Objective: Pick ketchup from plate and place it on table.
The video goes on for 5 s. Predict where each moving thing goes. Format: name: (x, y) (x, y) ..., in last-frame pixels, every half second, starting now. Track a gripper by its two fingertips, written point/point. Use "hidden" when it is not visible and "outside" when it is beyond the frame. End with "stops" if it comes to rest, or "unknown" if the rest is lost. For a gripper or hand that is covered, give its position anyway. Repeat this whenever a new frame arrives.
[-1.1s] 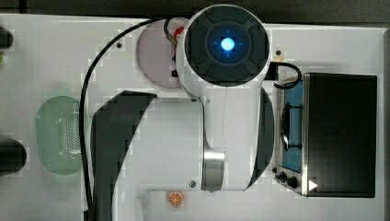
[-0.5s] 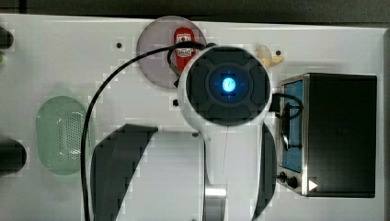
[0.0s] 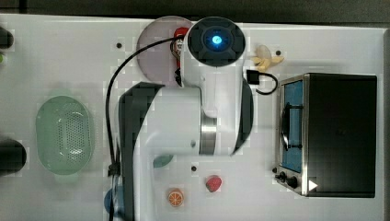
red ketchup bottle: (185, 50) (185, 50) (185, 50) (185, 50) hidden hidden hidden hidden hidden (216, 103) (208, 118)
gripper: (214, 111)/(188, 87) (206, 101)/(182, 81) (205, 82)/(178, 71) (202, 76)/(177, 72) (203, 63)/(177, 61) (199, 55)/(179, 54) (195, 55)/(177, 54) (197, 64)/(177, 62) (220, 66)/(193, 61) (227, 110)/(205, 104) (219, 137)/(202, 132)

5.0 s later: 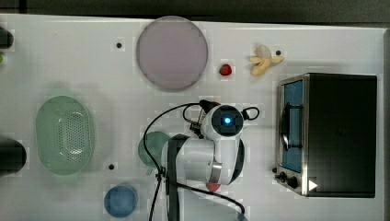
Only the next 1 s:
gripper: (219, 137)/(202, 131) (219, 131)/(198, 124) (221, 121)/(195, 110)

